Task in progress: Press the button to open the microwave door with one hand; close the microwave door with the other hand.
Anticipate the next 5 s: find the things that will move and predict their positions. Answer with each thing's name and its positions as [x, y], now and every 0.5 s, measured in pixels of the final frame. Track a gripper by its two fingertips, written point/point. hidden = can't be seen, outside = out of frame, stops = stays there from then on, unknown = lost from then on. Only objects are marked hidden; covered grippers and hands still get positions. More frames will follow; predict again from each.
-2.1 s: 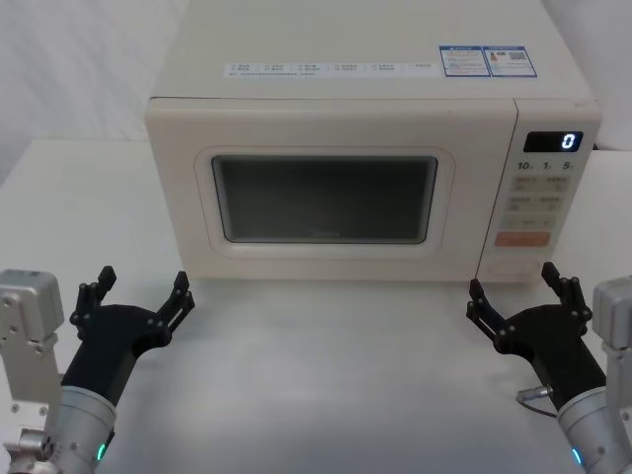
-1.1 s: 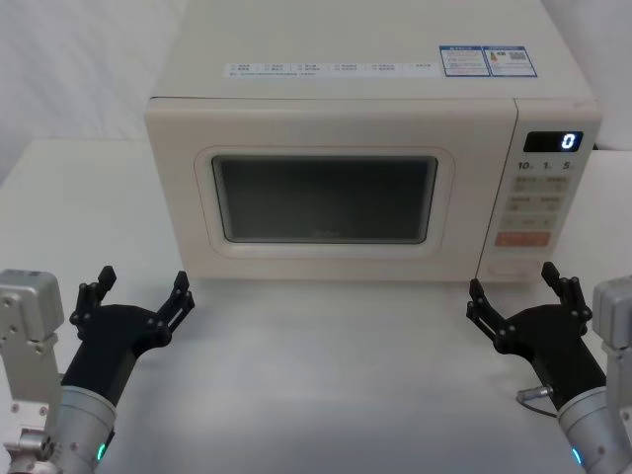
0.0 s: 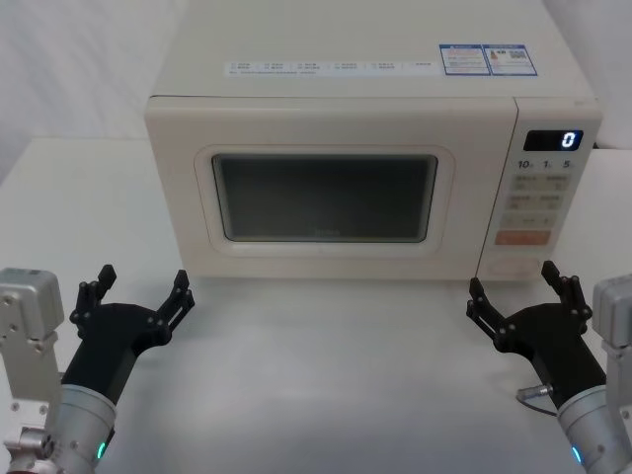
right gripper: [475, 280]/[548, 264] [484, 274]/[537, 262] [500, 273]/[524, 267] [510, 276]/[518, 274] [513, 272]/[521, 270] [514, 269]/[522, 267] [506, 271]/[514, 269] [503, 273]/[511, 271] [505, 269]/[512, 267] [507, 266]/[514, 264] [509, 263]/[516, 261]

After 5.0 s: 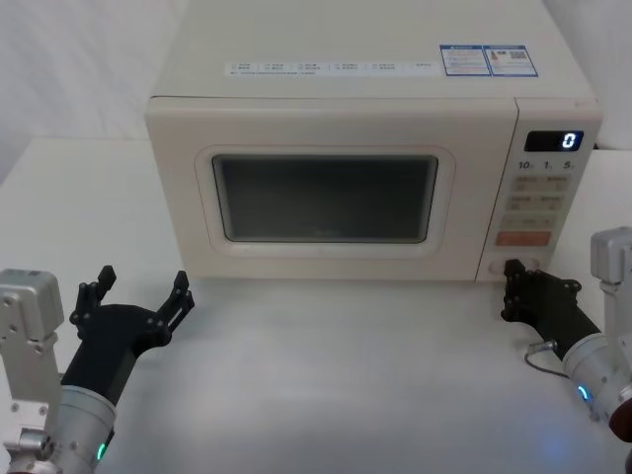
beige microwave door: [331, 188] [330, 212] [298, 244] [219, 286] [203, 294] stops
right gripper: [509, 263]/[516, 261] [501, 261]/[509, 259] [499, 261]/[507, 259] [505, 261]/[514, 259] [525, 256]/[533, 255] [547, 251]/[556, 249] [569, 246]/[578, 244] [610, 233]/[619, 231] [612, 229]/[625, 226] [598, 231]/[630, 224] [588, 234]/[630, 222]

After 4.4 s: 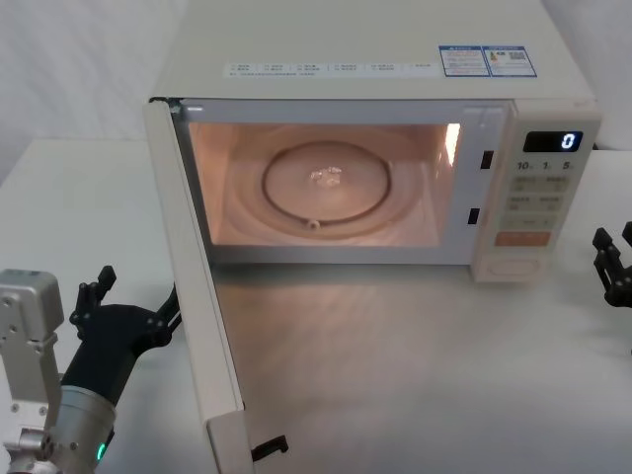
beige microwave door: [200, 293] [200, 293] [200, 293] [200, 293] [200, 293] [200, 293] [200, 293] [200, 293] [203, 294] [230, 291] [313, 265]
left gripper: [109, 269]/[182, 274] [109, 269]/[182, 274] [109, 269]/[182, 274] [109, 269]/[182, 274] [116, 267]/[174, 271] [125, 266]/[160, 268] [125, 263]/[145, 265] [112, 252]/[120, 253] [89, 223]/[98, 227] [176, 218]/[184, 225] [260, 202]/[269, 208]
right gripper: [600, 230]/[630, 224] [590, 233]/[630, 223] [580, 236]/[630, 221] stops

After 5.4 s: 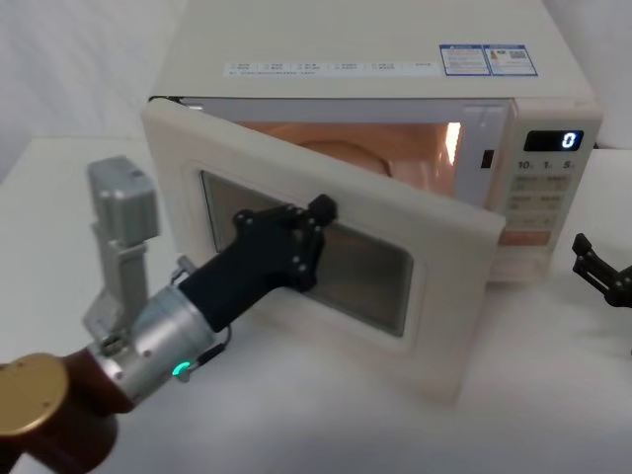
beige microwave door: [328, 243] [334, 221] [334, 211] [333, 198] [332, 191] [326, 187] stops
left gripper: [324, 198]/[332, 203] [385, 186]/[393, 192] [431, 168]/[438, 174] [436, 155]/[444, 160] [441, 139]/[449, 143] [430, 127]/[437, 131] [434, 157]/[442, 161] [377, 193]/[385, 198] [263, 223]/[272, 227] [175, 249]/[183, 251] [135, 265]/[144, 266]

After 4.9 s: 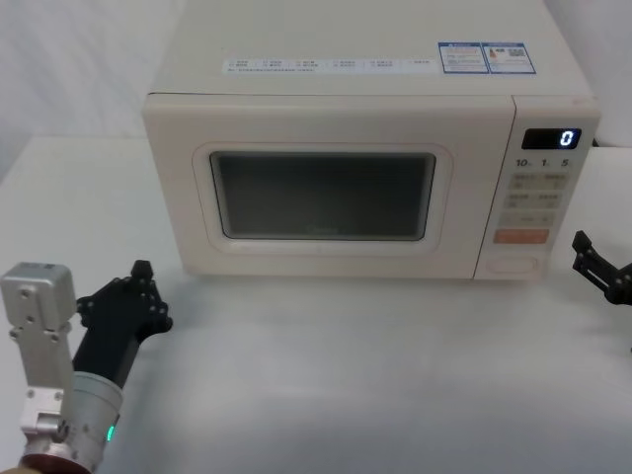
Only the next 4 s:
left gripper: [138, 263]/[147, 264] [121, 276]/[130, 276] [131, 278]/[140, 279] [142, 279]/[151, 280] [143, 275]/[163, 278] [129, 271]/[176, 277] [117, 269]/[187, 278] stops

